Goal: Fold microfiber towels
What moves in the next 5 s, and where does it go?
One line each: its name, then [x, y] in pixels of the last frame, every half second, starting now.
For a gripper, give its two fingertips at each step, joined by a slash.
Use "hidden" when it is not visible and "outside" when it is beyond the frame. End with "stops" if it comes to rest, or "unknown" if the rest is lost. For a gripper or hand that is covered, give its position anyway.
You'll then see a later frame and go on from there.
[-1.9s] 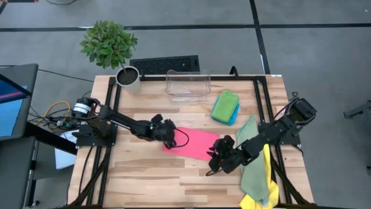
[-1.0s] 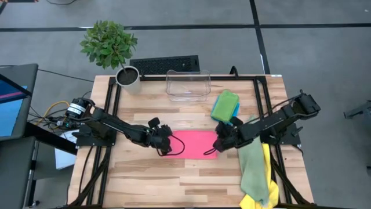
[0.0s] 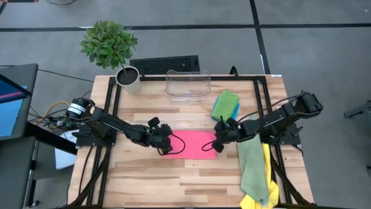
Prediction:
robot's left gripper: [169, 133]/[169, 133] [169, 131]/[170, 135] [166, 127]/[167, 130] [166, 128]/[167, 133] [169, 132]/[169, 132] [163, 131]/[166, 135] [163, 135]/[168, 140] [166, 137]/[171, 142] [169, 139]/[170, 140] [166, 137]/[166, 137] [161, 138]/[161, 138]

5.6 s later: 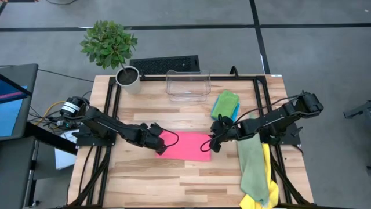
robot's left gripper: [159, 139]/[159, 139] [157, 138]/[157, 138] [155, 140]/[155, 140] [155, 140]/[155, 140] [154, 141]/[154, 141] stops
robot's right gripper: [209, 136]/[211, 131] [208, 135]/[211, 130] [207, 129]/[208, 128] [203, 133]/[203, 132] [202, 135]/[202, 135] [202, 136]/[202, 136] [201, 130]/[201, 129] [200, 135]/[200, 135] [197, 138]/[198, 137] [199, 138]/[200, 137] [202, 134]/[202, 133]

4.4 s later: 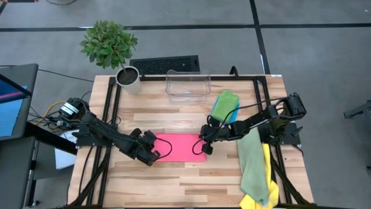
robot's left gripper: [153, 143]/[153, 143] [153, 143]/[153, 143] [154, 143]/[154, 143] [151, 144]/[151, 144] [149, 146]/[149, 146] [150, 147]/[150, 147] [149, 145]/[152, 148] [141, 139]/[144, 141] [151, 140]/[151, 140] [149, 139]/[149, 139] [158, 145]/[158, 145]
robot's right gripper: [199, 137]/[199, 136] [202, 134]/[203, 134] [201, 134]/[202, 134] [202, 135]/[202, 134] [202, 135]/[202, 134] [203, 133]/[203, 132] [195, 136]/[195, 135] [194, 138]/[194, 138] [194, 139]/[195, 138] [195, 137]/[195, 137] [192, 143]/[192, 142]

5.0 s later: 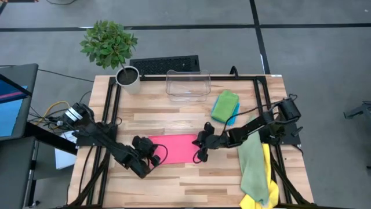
pink microfiber towel: [174, 149] [176, 150] [176, 150] [176, 151] [177, 151] [181, 149] [184, 147] stops
robot's left gripper: [158, 145]/[158, 145] [160, 148]/[160, 148] [161, 148]/[161, 148] [165, 161]/[165, 161] [169, 166]/[169, 166] [169, 162]/[169, 162] [170, 155]/[170, 155] [168, 156]/[168, 156] stops
robot's right gripper: [192, 143]/[192, 142] [190, 146]/[190, 146] [192, 160]/[193, 159] [193, 159]/[193, 159] [181, 162]/[181, 161] [185, 164]/[185, 164] [194, 156]/[195, 154] [206, 159]/[207, 154] [208, 159]/[208, 157] [210, 161]/[211, 156] [211, 157]/[212, 156]

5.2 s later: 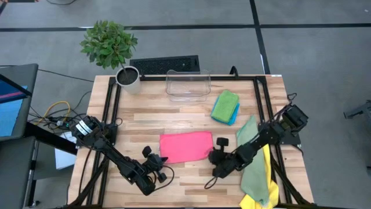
pink microfiber towel: [187, 147] [183, 148] [179, 149] stops
robot's left gripper: [168, 158]/[168, 158] [168, 157]/[168, 157] [169, 159]/[169, 159] [172, 152]/[172, 152] [176, 151]/[176, 151] [180, 150]/[180, 150] [178, 149]/[178, 149] [169, 143]/[169, 143] [182, 168]/[182, 168] [179, 164]/[179, 164] [173, 162]/[173, 162]
robot's right gripper: [209, 155]/[209, 154] [192, 154]/[192, 154] [186, 161]/[186, 160] [185, 165]/[185, 164] [180, 167]/[179, 166] [178, 165]/[178, 164] [177, 166]/[176, 162] [178, 162]/[176, 154] [187, 161]/[186, 155] stops

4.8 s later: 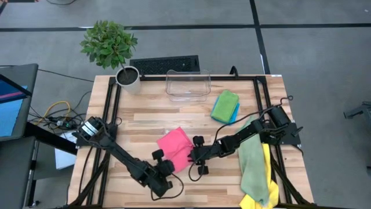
robot's left gripper: [174, 164]/[174, 164] [174, 159]/[174, 159] [178, 161]/[178, 161] [174, 163]/[174, 163] [170, 162]/[170, 162] [170, 162]/[170, 162] [170, 162]/[170, 162] [170, 162]/[170, 162] [169, 158]/[169, 158] [170, 160]/[170, 160] [164, 162]/[164, 162]
robot's right gripper: [189, 161]/[188, 156] [186, 153]/[186, 149] [186, 152]/[186, 148] [185, 155]/[185, 150] [185, 155]/[184, 151] [184, 156]/[184, 153] [173, 169]/[172, 167] [172, 172]/[171, 170] [172, 172]/[172, 170] [172, 172]/[172, 170] [171, 161]/[171, 160]

